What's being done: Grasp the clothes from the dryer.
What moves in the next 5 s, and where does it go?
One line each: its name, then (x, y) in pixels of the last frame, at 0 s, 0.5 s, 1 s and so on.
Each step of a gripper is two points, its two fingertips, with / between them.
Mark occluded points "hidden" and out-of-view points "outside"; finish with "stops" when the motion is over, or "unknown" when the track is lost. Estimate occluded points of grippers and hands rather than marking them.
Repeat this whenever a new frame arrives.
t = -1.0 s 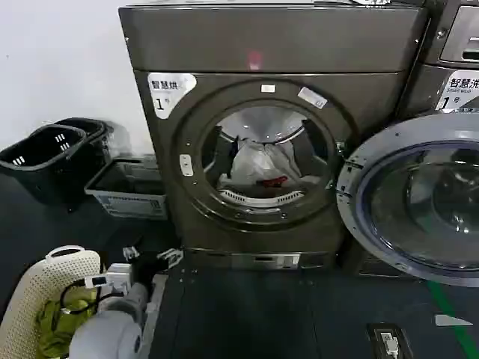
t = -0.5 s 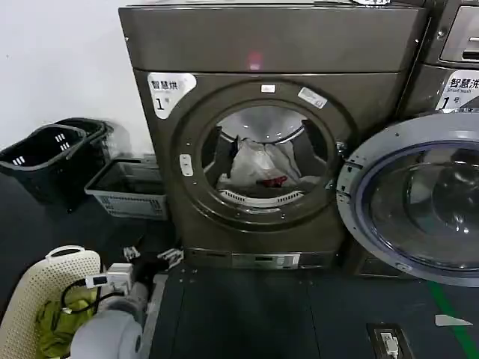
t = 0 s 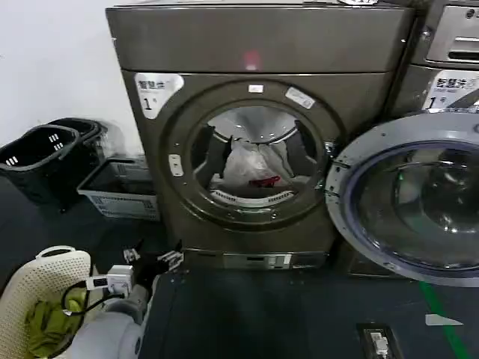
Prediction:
white garment with red print: (255, 165) (246, 165) (236, 165) (226, 165) (215, 166) (216, 167) (216, 173) (215, 180) (213, 187) (211, 197) (211, 208)
left gripper: (143, 239)/(180, 240) (143, 239)/(180, 241) (145, 237)/(182, 239) (147, 235)/(185, 236) (151, 232)/(189, 234) (159, 231)/(196, 234) stops

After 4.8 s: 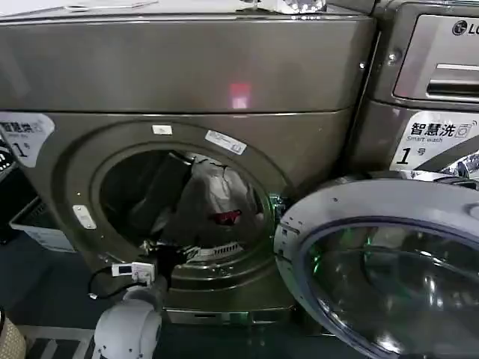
white garment with red print: (212, 204) (210, 214) (211, 226) (212, 233) (212, 233) (212, 233) (212, 233) (213, 235) (219, 234) stops
left gripper: (161, 232)/(198, 238) (162, 230)/(198, 236) (164, 230)/(201, 237) (173, 222)/(206, 229) (188, 207)/(214, 214) (194, 218)/(215, 224) (199, 228)/(216, 234) (200, 236)/(216, 241) (204, 236)/(214, 240) (207, 235)/(212, 237) (209, 212)/(213, 215)

